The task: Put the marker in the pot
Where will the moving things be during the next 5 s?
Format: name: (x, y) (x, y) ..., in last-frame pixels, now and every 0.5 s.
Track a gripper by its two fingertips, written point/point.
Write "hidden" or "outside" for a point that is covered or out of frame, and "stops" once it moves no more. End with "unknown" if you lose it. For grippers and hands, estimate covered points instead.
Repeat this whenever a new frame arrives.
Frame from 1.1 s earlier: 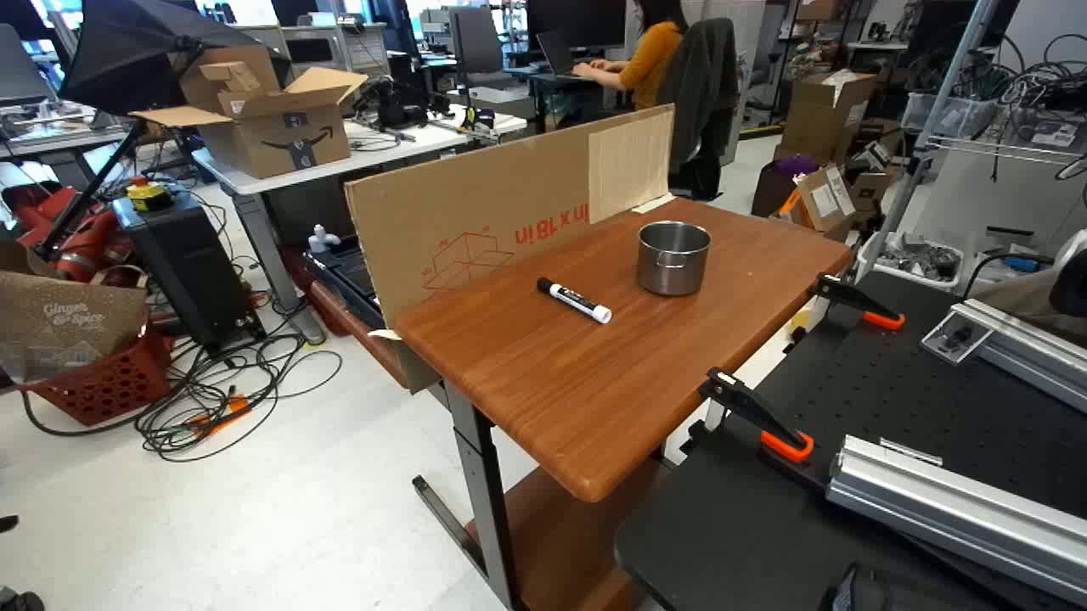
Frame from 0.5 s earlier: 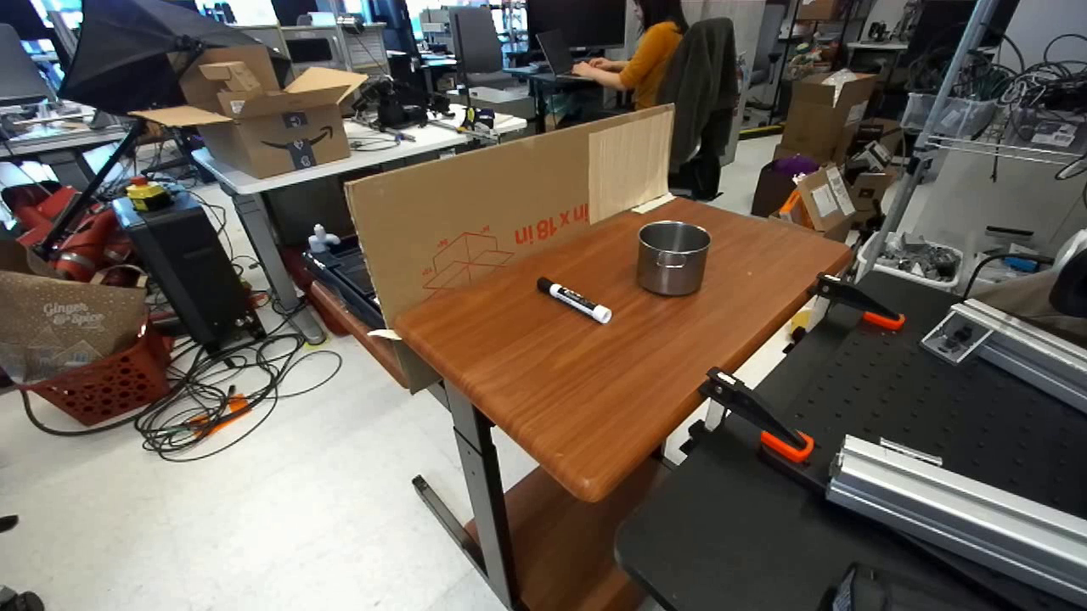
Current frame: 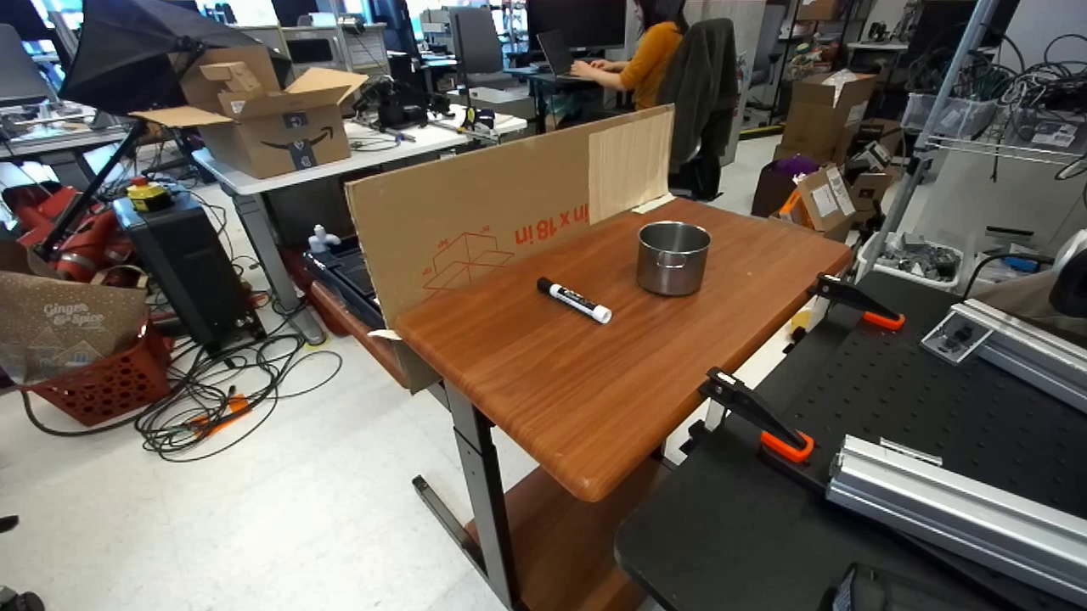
black and white marker: (574, 300) (574, 300) (574, 300) (574, 300) (574, 300) (574, 300) (574, 300) (573, 299) (564, 276) (550, 227) (566, 194)
gripper: (666, 15)/outside (605, 140)/(540, 149) (583, 187)/(521, 202) (592, 219)/(534, 238) (594, 247)/(539, 270) (588, 262)/(535, 286) (582, 280)/(542, 300) (562, 290)/(550, 296) (555, 273)/(544, 278) (535, 209)/(523, 213) (550, 174)/(540, 178)

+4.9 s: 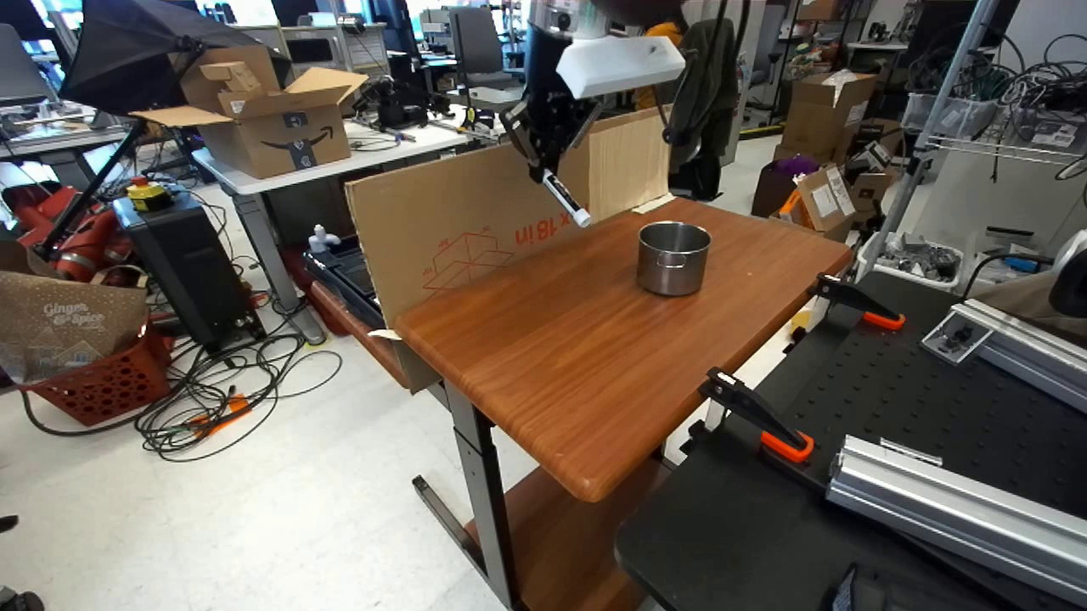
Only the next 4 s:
black and white marker: (562, 195) (588, 190) (616, 194) (641, 209) (652, 220) (659, 229) (661, 241) stops
gripper: (546, 176)/(535, 179) (574, 169)/(565, 173) (599, 171)/(590, 176) (624, 188)/(616, 193) (633, 199)/(625, 205) (637, 207)/(630, 213) (643, 211)/(630, 221) (653, 198)/(620, 225) (649, 188)/(612, 216)

